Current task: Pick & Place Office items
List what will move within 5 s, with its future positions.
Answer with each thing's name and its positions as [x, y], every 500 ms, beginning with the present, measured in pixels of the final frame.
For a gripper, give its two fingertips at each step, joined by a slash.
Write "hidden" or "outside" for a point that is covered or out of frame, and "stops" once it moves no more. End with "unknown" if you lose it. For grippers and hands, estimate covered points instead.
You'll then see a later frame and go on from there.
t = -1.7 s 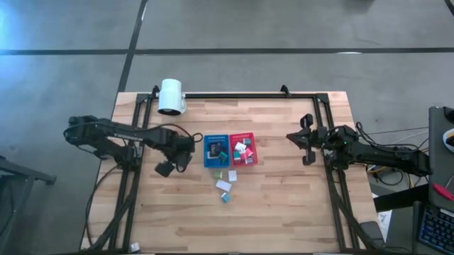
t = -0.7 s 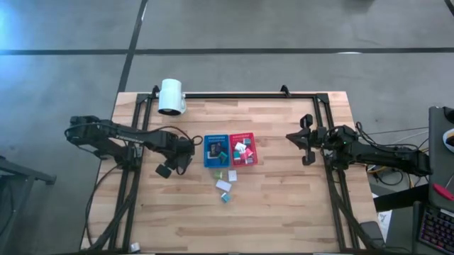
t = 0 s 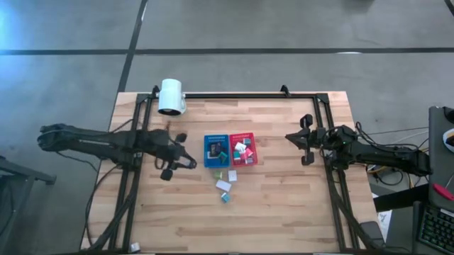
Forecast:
small black sharpener: [193, 164] [191, 156] [211, 147] [241, 142] hidden [250, 147] stops
robot's left gripper: [194, 162]/[192, 168] [190, 159]/[188, 165] [209, 144]/[209, 150] [245, 145]/[244, 150] [248, 147]/[247, 152] [245, 135]/[242, 152] [201, 121]/[203, 130] [181, 131]/[181, 131] [180, 128]/[180, 128] [183, 133]/[183, 133] [183, 134]/[183, 134]

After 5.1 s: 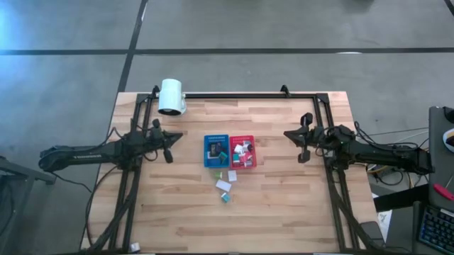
robot's right gripper: [284, 133]/[284, 133] [283, 133]/[283, 133] [282, 134]/[282, 134] [277, 136]/[277, 136] [255, 152]/[255, 152] [243, 173]/[242, 170] [238, 182]/[233, 176] [235, 175]/[227, 170] [238, 180]/[229, 177] stops

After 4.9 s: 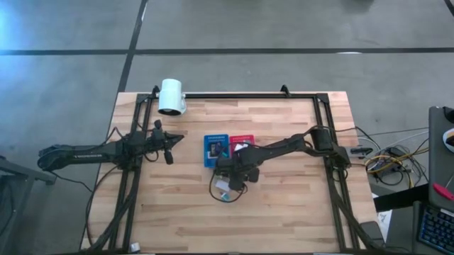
white square sharpener: hidden hidden hidden [236, 174] [262, 147] [282, 127] [287, 126] [287, 125] [281, 126] [256, 130] [241, 139]
robot's right gripper: [237, 178]/[228, 176] [239, 181]/[232, 178] [236, 182]/[230, 179] [239, 178]/[233, 172] [260, 146]/[258, 138] [282, 130]/[282, 123] [284, 131]/[284, 124] [284, 130]/[284, 124] [279, 131]/[280, 124] [256, 134]/[258, 128] [238, 144]/[239, 138]

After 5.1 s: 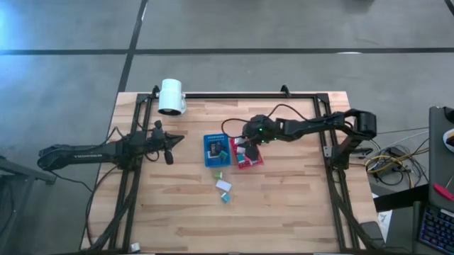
robot's left gripper: [184, 137]/[184, 137] [184, 137]/[184, 137] [184, 137]/[184, 137] [184, 137]/[184, 137] [184, 137]/[184, 137] [184, 137]/[184, 137] [187, 137]/[187, 138] [210, 156]/[210, 158] [226, 169]/[222, 176] [227, 168]/[223, 175] [225, 174]/[222, 180]
robot's right gripper: [237, 145]/[238, 139] [238, 146]/[239, 137] [258, 140]/[258, 129] [289, 133]/[289, 132] stops

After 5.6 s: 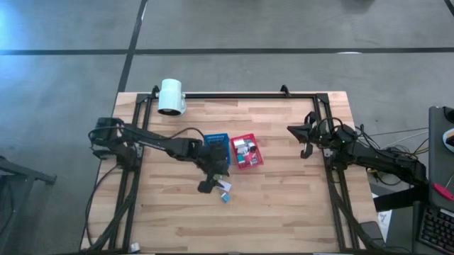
white rectangular eraser: [223, 186] [223, 186] [223, 186] [226, 186] [223, 177] [204, 157] [187, 146] [187, 142] [192, 140] [214, 147] [214, 153]
robot's left gripper: [228, 177]/[223, 188] [228, 179]/[223, 190] [225, 180]/[219, 190] [225, 184]/[221, 190] [229, 178]/[225, 185] [203, 148]/[202, 156] [184, 145]/[184, 152] [183, 145]/[183, 152] [189, 138]/[191, 145] [214, 146]/[216, 153] [218, 150]/[219, 159]

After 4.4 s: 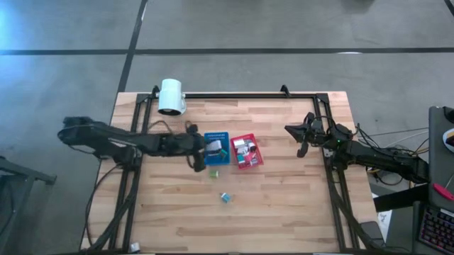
white rectangular eraser: [214, 146] [214, 152] [214, 158] stops
robot's left gripper: [212, 143]/[213, 150] [218, 151]/[219, 158] [215, 142]/[217, 160] [191, 138]/[190, 148] [179, 143]/[179, 144] [179, 151]/[179, 151] [182, 151]/[182, 151] stops
robot's right gripper: [284, 127]/[284, 127] [284, 127]/[284, 127] [284, 127]/[284, 127] [284, 127]/[284, 127] [284, 127]/[284, 127] [284, 127]/[284, 127] [283, 128]/[283, 128] [283, 127]/[283, 127] [277, 142]/[277, 142] [248, 169]/[248, 169] [230, 201]/[226, 196]

